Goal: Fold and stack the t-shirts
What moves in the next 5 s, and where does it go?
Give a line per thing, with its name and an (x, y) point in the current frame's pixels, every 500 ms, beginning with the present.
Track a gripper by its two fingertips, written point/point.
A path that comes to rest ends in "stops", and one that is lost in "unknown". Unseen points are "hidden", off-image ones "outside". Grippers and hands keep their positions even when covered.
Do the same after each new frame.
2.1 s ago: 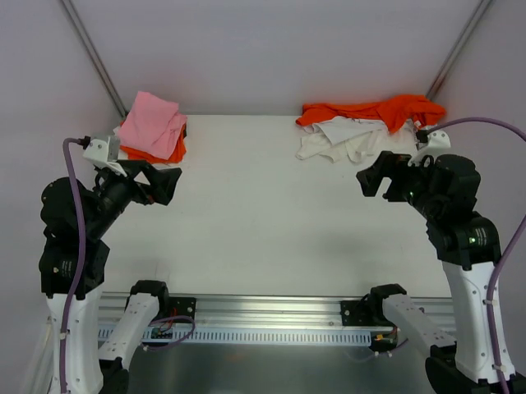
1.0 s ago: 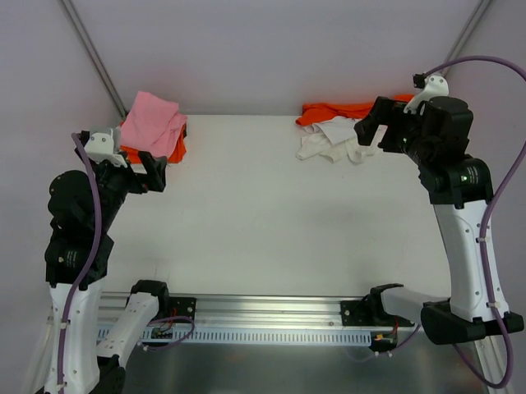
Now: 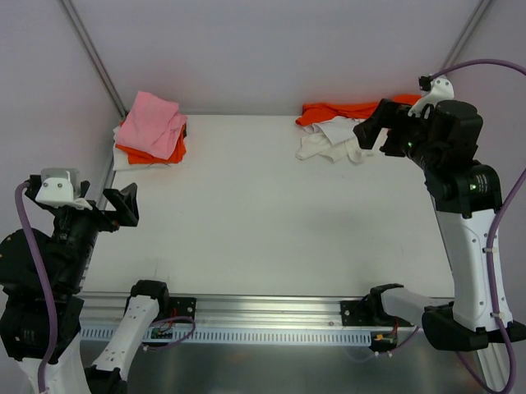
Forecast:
orange t-shirt: (380, 112) (380, 112) (380, 112) (380, 112) (380, 112) (380, 112) (380, 112) (379, 111) (376, 110) (372, 108) (368, 142)
robot's left gripper: (88, 180)/(134, 182) (127, 157)/(166, 163) (171, 140)/(200, 144) (184, 131)/(210, 132) (192, 126)/(217, 126) (194, 122)/(218, 122) (198, 115)/(223, 116) (203, 117)/(228, 118) (204, 117)/(229, 118) (211, 133)/(234, 135) (215, 151)/(236, 155)
robot's right gripper: (356, 127)/(389, 131) (354, 128)/(387, 129) (358, 98)/(388, 103) (396, 108)/(423, 118) (388, 116)/(408, 130) (390, 112)/(406, 128) (391, 115)/(406, 132) (394, 128)/(394, 128) (390, 131)/(390, 131) (414, 75)/(414, 75) (414, 79)/(414, 79)

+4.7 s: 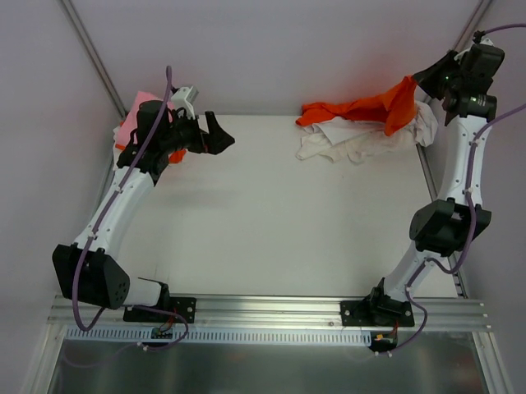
orange t-shirt: (370, 108) (367, 159) (364, 210) (347, 232) (342, 233) (345, 216) (346, 203) (346, 191) (346, 190) (344, 190) (320, 184)
robot's left gripper: (211, 135)/(234, 139) (217, 156)/(238, 160) (225, 159)/(244, 162) (257, 200)/(272, 204) (261, 230)/(277, 236) (254, 235)/(272, 242) (278, 224)/(296, 229) (315, 221)/(333, 231) (308, 212)/(329, 223) (286, 203)/(309, 211) (267, 182)/(291, 187)
robot's right gripper: (415, 76)/(415, 76) (424, 70)/(424, 70) (432, 112)/(432, 112) (406, 148)/(406, 148) (395, 148)/(395, 148) (390, 125)/(390, 125) (383, 91)/(383, 91) (372, 119)/(372, 119) stops

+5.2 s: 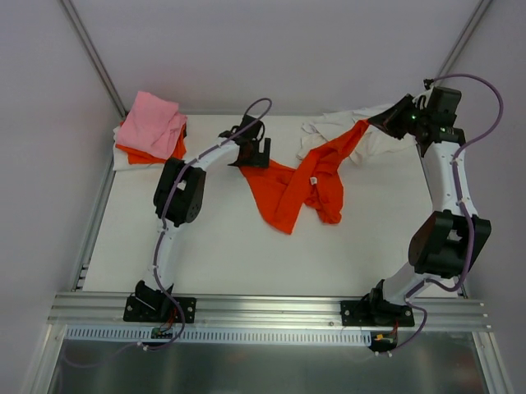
orange t-shirt: (300, 179) (290, 175) (288, 174) (288, 174) (288, 174) (288, 174) (288, 174) (288, 174) (289, 174) (298, 172) (302, 178)
robot's left gripper: (239, 166)/(263, 167) (232, 147)/(259, 150) (242, 193)/(267, 204) (251, 209)/(275, 221) (266, 221)/(288, 235) (255, 217)/(277, 231) (252, 211)/(273, 226) (254, 211)/(268, 221) (259, 218)/(260, 218) (258, 206)/(259, 207) (202, 159)/(203, 159)
robot's right gripper: (369, 120)/(369, 120) (368, 127)/(368, 127) (367, 129)/(367, 129) (366, 129)/(366, 129) (366, 129)/(366, 129) (365, 129)/(365, 129) (365, 129)/(365, 129) (365, 129)/(365, 129) (365, 128)/(365, 128) (365, 128)/(365, 128) (390, 126)/(390, 126)

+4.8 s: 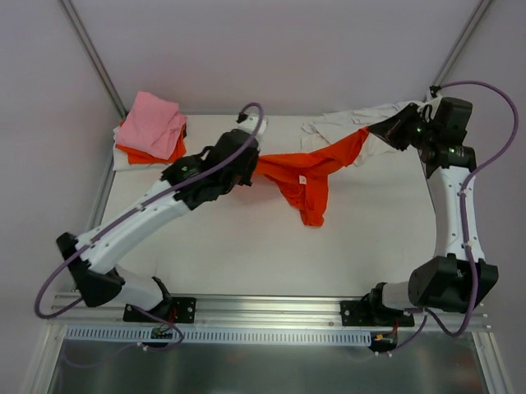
orange t-shirt: (304, 171) (300, 189) (265, 197) (280, 240) (283, 208) (283, 173) (283, 137) (282, 207) (279, 224) (283, 213) (278, 208)
robot's left gripper: (246, 165)/(247, 166) (165, 166)/(167, 166) (99, 157)/(100, 157) (100, 184)/(101, 184) (160, 148)/(161, 148) (171, 122)/(172, 122) (138, 102)/(139, 102) (89, 142)/(91, 142) (147, 145)/(148, 145) (194, 144)/(195, 145) (211, 151)/(212, 151)
robot's right gripper: (370, 127)/(370, 127) (432, 136)/(432, 136) (455, 157)/(455, 157) (493, 212)/(493, 212) (447, 114)/(447, 114) (415, 99)/(415, 99) (460, 101)/(460, 101) (518, 156)/(518, 156) (450, 141)/(450, 141) (389, 137)/(389, 137) (351, 136)/(351, 136)

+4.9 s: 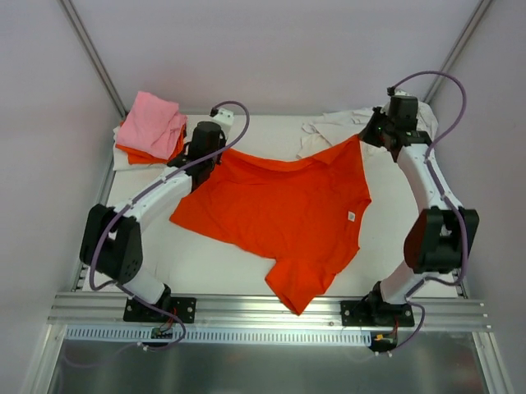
orange t-shirt: (281, 210) (269, 201) (257, 192) stops
robot's left gripper: (209, 146)/(210, 146) (197, 143)/(198, 143) (151, 135)/(179, 134) (151, 142)/(181, 137) (192, 203)/(193, 203) (198, 212)/(199, 211) (203, 217)/(203, 217) (204, 226)/(204, 226) (204, 230)/(204, 230) (204, 245)/(205, 245) (203, 233)/(203, 233)
robot's right gripper: (361, 135)/(361, 135) (339, 112)/(339, 112) (325, 106)/(345, 115) (320, 124)/(344, 130) (331, 193)/(331, 193) (324, 211)/(324, 211) (308, 227)/(308, 227) (305, 231)/(305, 231) (309, 243)/(309, 243) (327, 263)/(327, 263) (321, 235)/(321, 235)

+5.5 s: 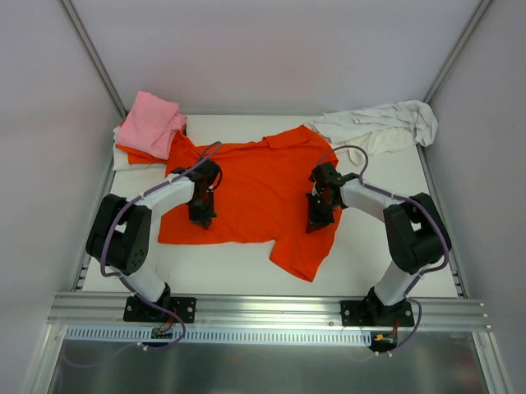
orange t-shirt: (256, 195) (256, 195) (256, 196) (259, 204) (264, 213) stops
robot's left gripper: (206, 227)/(206, 227) (207, 227)/(207, 227) (208, 230)/(209, 230) (209, 234)/(210, 234) (207, 242)/(208, 242) (200, 255)/(201, 255) (200, 247)/(200, 247) (203, 234)/(204, 234) (205, 234)/(206, 234) (203, 239)/(204, 239) (201, 248)/(201, 247)
robot's right gripper: (307, 231)/(307, 231) (303, 228)/(303, 228) (301, 231)/(301, 231) (309, 243)/(309, 243) (322, 254)/(322, 254) (327, 258)/(327, 258) (328, 256)/(328, 256) (317, 228)/(317, 228) stops

